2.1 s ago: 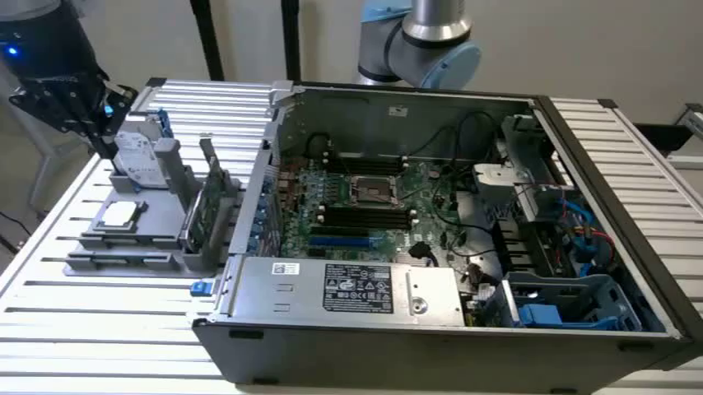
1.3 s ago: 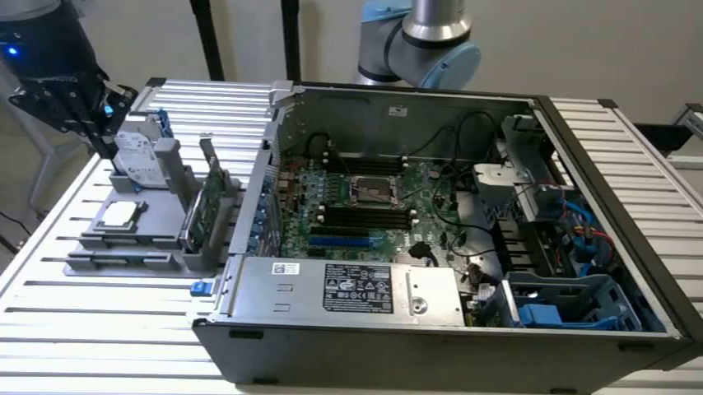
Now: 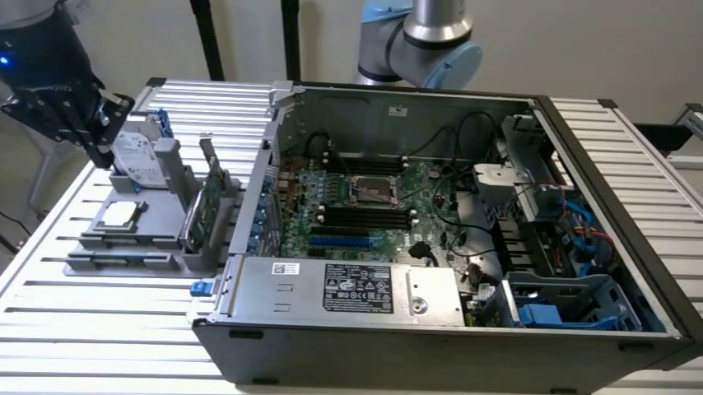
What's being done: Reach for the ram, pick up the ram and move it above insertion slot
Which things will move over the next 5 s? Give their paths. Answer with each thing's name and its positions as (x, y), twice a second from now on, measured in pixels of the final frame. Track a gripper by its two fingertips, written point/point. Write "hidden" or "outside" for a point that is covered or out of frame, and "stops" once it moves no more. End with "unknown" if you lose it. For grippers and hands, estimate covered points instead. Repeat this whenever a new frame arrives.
gripper: (110, 162)/(109, 162) (104, 173)/(103, 172) (98, 181)/(98, 181) (97, 183)/(96, 183) (95, 183)/(94, 183) (93, 183)/(92, 183) stops

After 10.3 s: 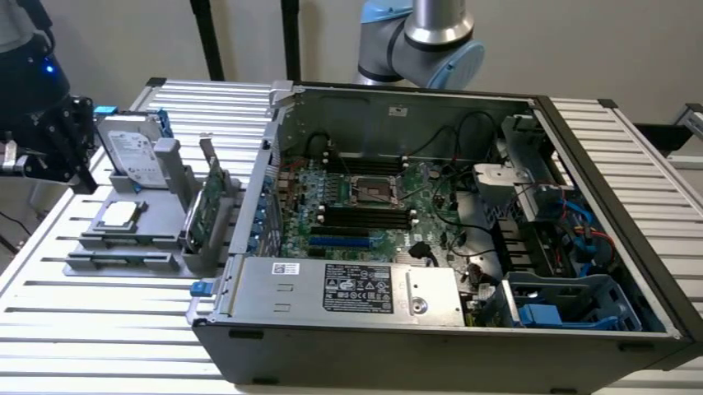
gripper: (89, 192)/(89, 192) (89, 192)/(89, 193) (90, 191)/(89, 194) (93, 186)/(86, 201) (96, 190)/(89, 207) (99, 196)/(92, 213) (102, 202)/(94, 219) (104, 208)/(97, 225) (106, 215)/(99, 232) (108, 220)/(101, 237) (109, 225)/(102, 242)

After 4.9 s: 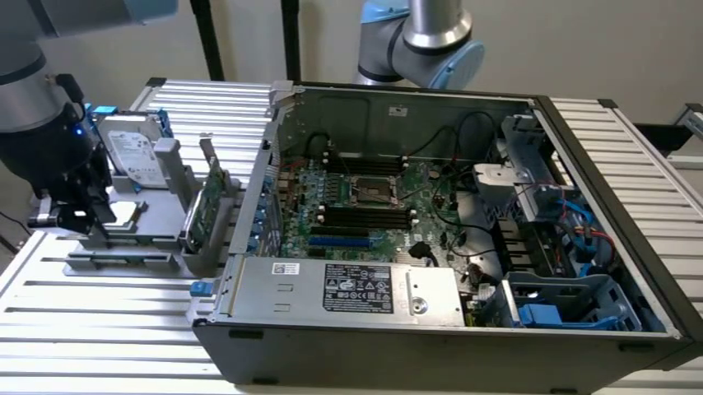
gripper: (109, 224)/(102, 241) (109, 228)/(103, 245) (111, 232)/(105, 249) (114, 236)/(108, 253) (117, 241)/(111, 257) (119, 244)/(113, 261) (122, 248)/(116, 265) (124, 251)/(119, 268) stops

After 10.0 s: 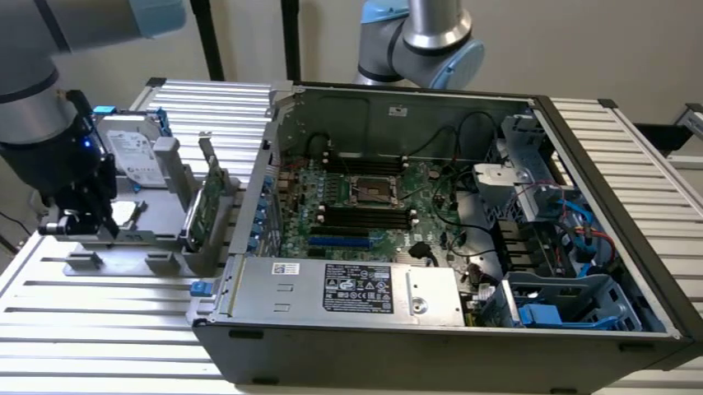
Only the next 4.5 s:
green RAM stick: (103, 236) (99, 225) (96, 213) (96, 200) (100, 185) (106, 168) (114, 155) (124, 147) (141, 142) (152, 139)
gripper: (112, 237)/(111, 240) (106, 227)/(105, 229) (105, 215)/(103, 217) (109, 202)/(107, 204) (115, 186)/(114, 189) (122, 170)/(121, 172) (128, 153)/(127, 156) (140, 146)/(139, 149) (153, 142)/(152, 144) (167, 138)/(166, 141)

